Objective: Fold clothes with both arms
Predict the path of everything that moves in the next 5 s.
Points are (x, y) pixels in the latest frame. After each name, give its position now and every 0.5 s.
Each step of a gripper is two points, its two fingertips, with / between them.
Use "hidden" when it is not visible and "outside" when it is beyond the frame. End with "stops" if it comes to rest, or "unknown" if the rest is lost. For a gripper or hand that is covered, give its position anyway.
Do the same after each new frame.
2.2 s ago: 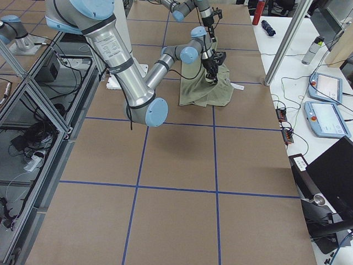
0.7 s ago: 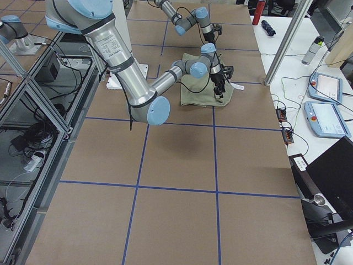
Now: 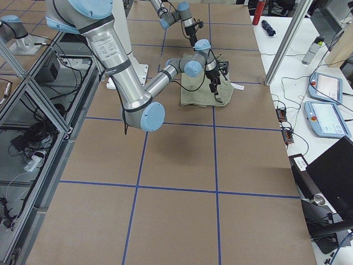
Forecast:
olive green shirt: (205, 81) (205, 81) (205, 81) (205, 81) (205, 78) (207, 75) (214, 71) (220, 68) (224, 67) stops
robot's left gripper: (197, 49)/(196, 52) (188, 53)/(187, 55) (185, 56)/(185, 57) (184, 58)/(184, 58) (186, 55)/(186, 55) (206, 45)/(206, 45) (232, 44)/(232, 44) (239, 42)/(239, 43) (234, 37)/(231, 42) (229, 37)/(227, 41) (228, 38)/(225, 43)
robot's right gripper: (219, 85)/(217, 95) (219, 85)/(216, 94) (218, 85)/(216, 95) (218, 85)/(215, 95) (217, 85)/(215, 94) (217, 85)/(214, 94) (216, 84)/(214, 94) (214, 82)/(211, 91) (217, 76)/(211, 85) (210, 79)/(204, 86) (205, 81)/(201, 87)

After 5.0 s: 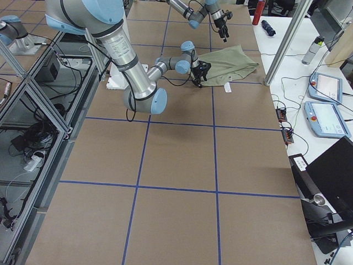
olive green shirt: (224, 67) (221, 68) (218, 69) (210, 73) (199, 77) stops
robot's right gripper: (206, 81)/(201, 87) (203, 84)/(203, 85) (199, 83)/(199, 83) (177, 80)/(177, 80) (165, 80)/(165, 81) (171, 76)/(168, 83) (174, 73)/(173, 81) (169, 75)/(170, 80) (166, 77)/(167, 82) (165, 80)/(166, 82) (165, 82)/(165, 82)

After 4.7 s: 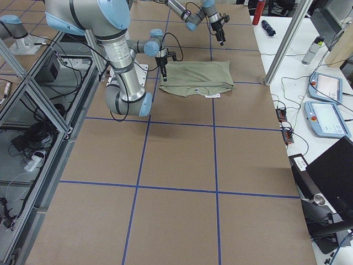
robot's left gripper: (224, 43)/(222, 46) (224, 43)/(222, 46) (224, 43)/(222, 47) (224, 43)/(222, 47) (223, 43)/(221, 46) (206, 41)/(205, 42) (184, 45)/(186, 44) (171, 54)/(175, 53) (165, 61)/(169, 60) (164, 63)/(167, 62) (164, 64)/(167, 64)
robot's right gripper: (165, 81)/(165, 82) (165, 83)/(165, 83) (161, 90)/(161, 90) (162, 88)/(162, 90) (174, 74)/(173, 84) (180, 69)/(175, 80) (184, 69)/(178, 80) stops

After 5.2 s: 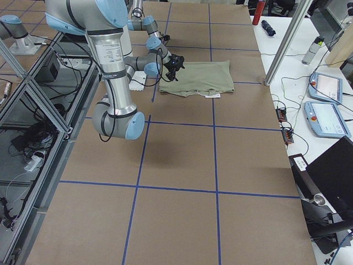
robot's left gripper: (164, 64)/(166, 64) (165, 65)/(166, 65) (165, 65)/(165, 65) (165, 65)/(165, 65) (165, 65)/(165, 65) (165, 65)/(165, 65) (165, 65)/(165, 65) (165, 65)/(165, 65) (165, 65)/(165, 65) (165, 64)/(165, 64) (163, 56)/(163, 56)
robot's right gripper: (184, 69)/(177, 80) (182, 70)/(176, 81) (176, 75)/(169, 84) (169, 81)/(163, 89) (165, 83)/(159, 90) (164, 84)/(158, 91) (163, 86)/(160, 90) (164, 86)/(160, 90) (164, 86)/(162, 88) (163, 87)/(163, 87) (162, 79)/(162, 79)

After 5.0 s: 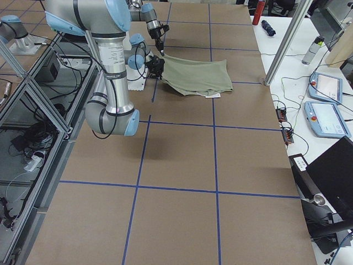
olive green shirt: (196, 76) (185, 73) (182, 73) (184, 73) (186, 74) (188, 75) (190, 76) (191, 76) stops
robot's left gripper: (163, 57)/(163, 57) (156, 38)/(156, 38) (165, 41)/(165, 41) (174, 47)/(174, 47) (181, 49)/(181, 50) (191, 53)/(191, 53) (199, 57)/(199, 57) (201, 58)/(201, 58) (203, 57)/(203, 57) (204, 54)/(204, 57) (207, 48)/(205, 53)
robot's right gripper: (162, 80)/(162, 80) (156, 65)/(156, 65) (171, 67)/(171, 67) (181, 72)/(181, 72) (184, 74)/(184, 74) (193, 75)/(193, 76) (199, 78)/(199, 78) (201, 80)/(201, 80) (202, 81)/(202, 81) (205, 78)/(202, 83) (203, 72)/(198, 80)

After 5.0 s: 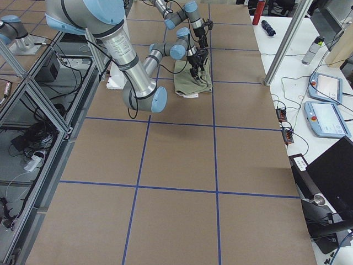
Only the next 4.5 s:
robot's left gripper: (207, 48)/(205, 53) (207, 48)/(205, 53) (206, 48)/(205, 53) (206, 48)/(205, 53) (206, 48)/(205, 53) (206, 48)/(204, 53) (205, 53)/(205, 58) (203, 60)/(205, 64) (203, 63)/(205, 66) (204, 64)/(206, 66)
robot's right gripper: (203, 71)/(198, 80) (202, 76)/(200, 80) (205, 79)/(204, 82) (207, 81)/(207, 81) (213, 87)/(213, 87) (216, 86)/(215, 88) (216, 73)/(214, 82) (214, 75)/(213, 84) stops

